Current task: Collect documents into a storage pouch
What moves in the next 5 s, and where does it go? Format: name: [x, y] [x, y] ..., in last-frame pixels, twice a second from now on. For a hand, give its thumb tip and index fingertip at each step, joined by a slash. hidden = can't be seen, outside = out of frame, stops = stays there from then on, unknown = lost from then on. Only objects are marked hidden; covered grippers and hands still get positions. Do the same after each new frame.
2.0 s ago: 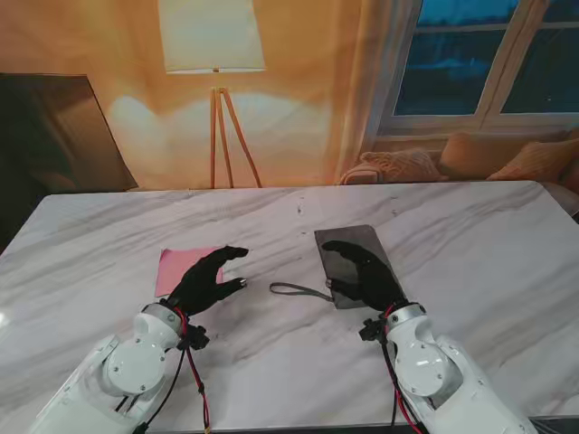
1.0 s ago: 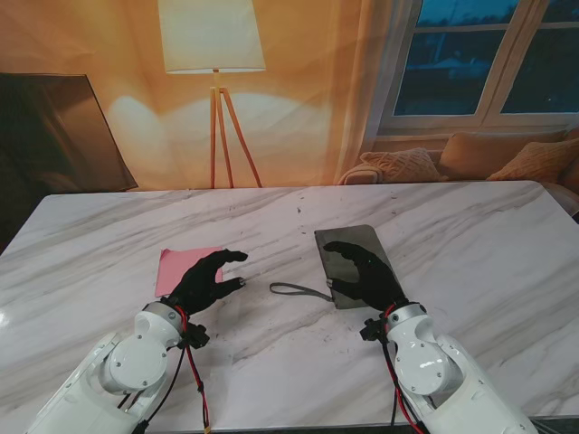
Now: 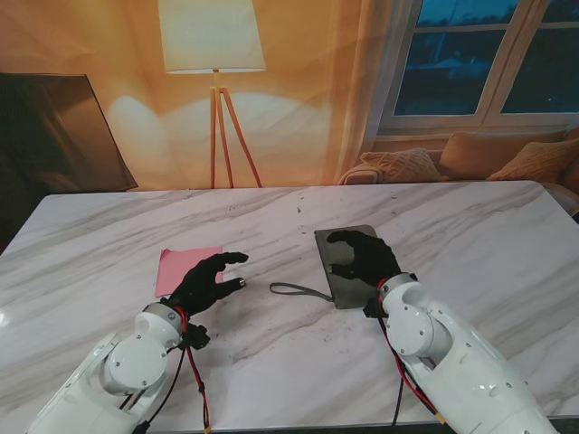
gray zippered pouch: [357, 266] [357, 266] [357, 266] [357, 266] [357, 266] [357, 266] [358, 265] [359, 267] [360, 268] [346, 274] [317, 283]
left robot hand: [243, 283]/[247, 259] [251, 284]/[254, 261] [254, 285]/[257, 261] [254, 285]/[258, 261] [254, 285]/[258, 261] [254, 285]/[258, 261] [253, 285]/[257, 261] [253, 284]/[257, 260] [253, 284]/[258, 260] [252, 280]/[254, 258] [252, 275]/[256, 251]
right robot hand: [330, 269]/[328, 239] [332, 273]/[332, 244] [330, 281]/[333, 249] [328, 286]/[333, 250] [328, 287]/[331, 248] [329, 289]/[328, 248] [332, 286]/[330, 246] [334, 288]/[336, 258] [338, 286]/[341, 263] [336, 286]/[331, 274] [321, 288]/[310, 275]

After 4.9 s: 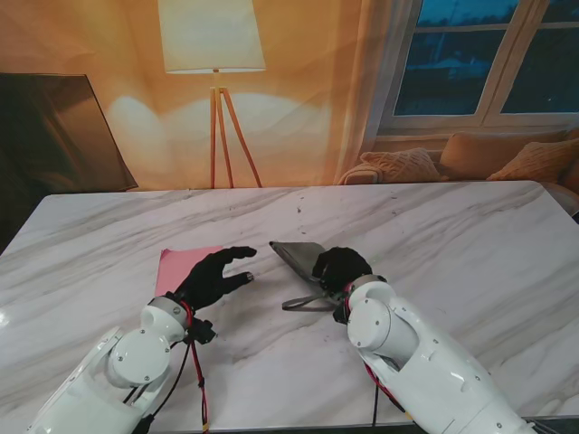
gray zippered pouch: [322, 281] [293, 290] [283, 294] [282, 299] [285, 301] [289, 298] [287, 294] [280, 288] [275, 284] [276, 284] [283, 285]
left robot hand: [252, 276]/[255, 252] [253, 269]/[260, 245] [250, 273]/[261, 250] [245, 285]/[260, 265] [245, 287]/[260, 273] [249, 279]/[261, 271] [252, 276]/[261, 267] [246, 270]/[254, 262] [245, 270]/[252, 260] [247, 270]/[253, 259] [251, 270]/[258, 259]
right robot hand: [325, 288]/[315, 274] [302, 291]/[289, 281] [295, 293]/[282, 285] [295, 294]/[282, 286] [298, 293]/[285, 286] [302, 288]/[292, 280] [313, 266]/[308, 257] [337, 267]/[332, 241] [330, 293]/[326, 260] [314, 297]/[320, 270] [318, 287]/[324, 265]

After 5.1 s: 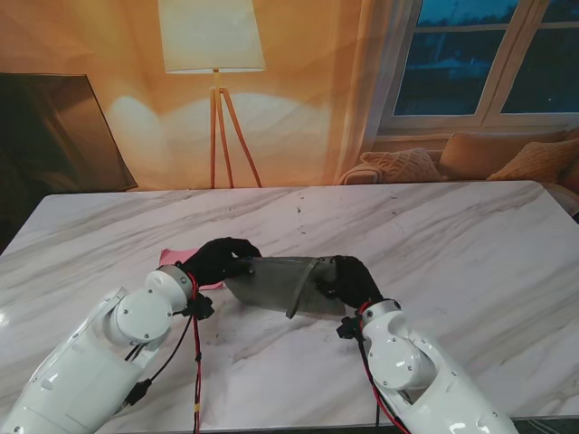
left robot hand: [252, 270]/[260, 259] [241, 259]/[251, 240] [258, 270]/[262, 256] [279, 290]/[282, 279] [288, 298]/[287, 286] [285, 301]/[289, 288] [269, 284]/[269, 273] [242, 262]/[243, 253] [225, 262]/[226, 252] [182, 260]/[185, 251] [158, 263]/[161, 254]

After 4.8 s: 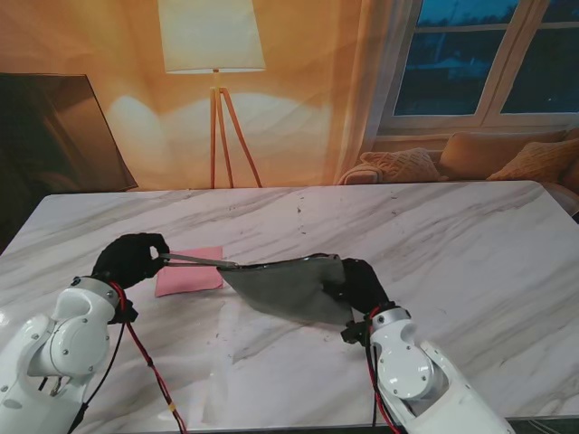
gray zippered pouch: [290, 289] [292, 288] [293, 290] [290, 292] [289, 292] [288, 293] [287, 293] [282, 293] [276, 290] stops
left robot hand: [164, 262]/[167, 253] [149, 264]/[151, 256] [165, 275]/[169, 264] [191, 285]/[197, 258] [219, 291]/[225, 258] [235, 287]/[243, 264] [237, 283]/[246, 268] [232, 279]/[241, 267] [230, 272]/[240, 262] [237, 270]/[244, 259] [237, 271]/[243, 260]
right robot hand: [324, 287]/[332, 266] [327, 284]/[334, 263] [326, 285]/[333, 264] [321, 287]/[329, 265] [320, 288]/[328, 266] [318, 289]/[327, 267] [316, 289]/[326, 268] [316, 291]/[324, 269] [319, 291]/[315, 267] [325, 280]/[311, 257] [323, 279]/[313, 264]

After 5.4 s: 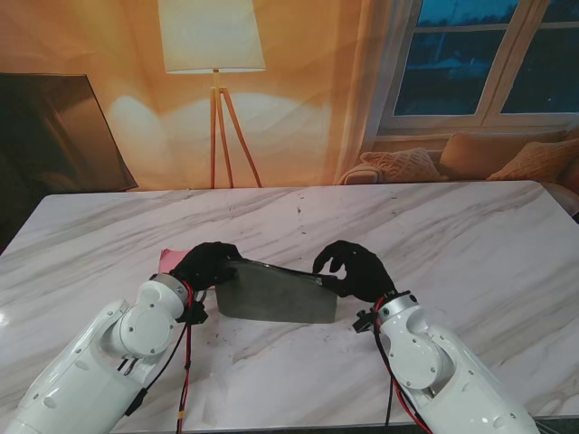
left robot hand: [234, 273]/[242, 261] [238, 269]/[243, 259] [238, 269]/[243, 259] [238, 270]/[243, 259] [238, 270]/[243, 259] [237, 269]/[243, 258] [236, 266]/[242, 255] [230, 264]/[236, 252] [217, 263]/[221, 250] [192, 257]/[193, 244] [166, 262]/[164, 242]
right robot hand: [320, 281]/[315, 272] [327, 277]/[313, 259] [327, 279]/[317, 264] [326, 283]/[319, 269] [324, 286]/[317, 272] [325, 287]/[316, 274] [325, 289]/[317, 274] [325, 289]/[320, 271] stops

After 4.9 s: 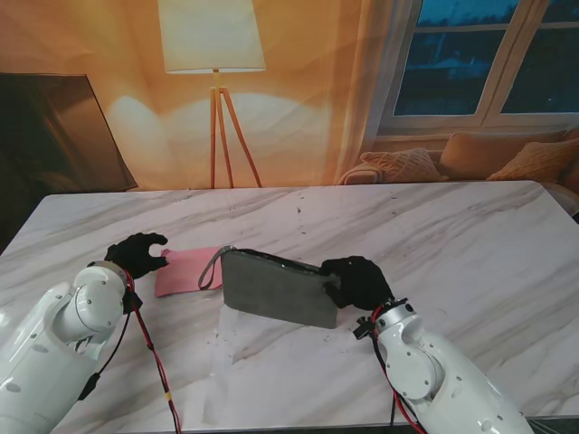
pink paper sheet: [190, 270] [190, 270] [190, 270] [192, 270] [192, 270] [194, 274] [198, 278] [199, 277] [202, 281] [196, 277] [189, 270]
left robot hand: [166, 261]/[166, 241] [162, 265]/[157, 243] [165, 261]/[156, 243] [170, 262]/[164, 250] [175, 259]/[166, 246] [176, 262]/[173, 253] [175, 266]/[176, 257] [177, 262]/[178, 252] [179, 267]/[181, 256] [174, 258]/[178, 247] [167, 247]/[172, 237]
right robot hand: [326, 287]/[322, 272] [324, 290]/[319, 275] [322, 293]/[317, 278] stops

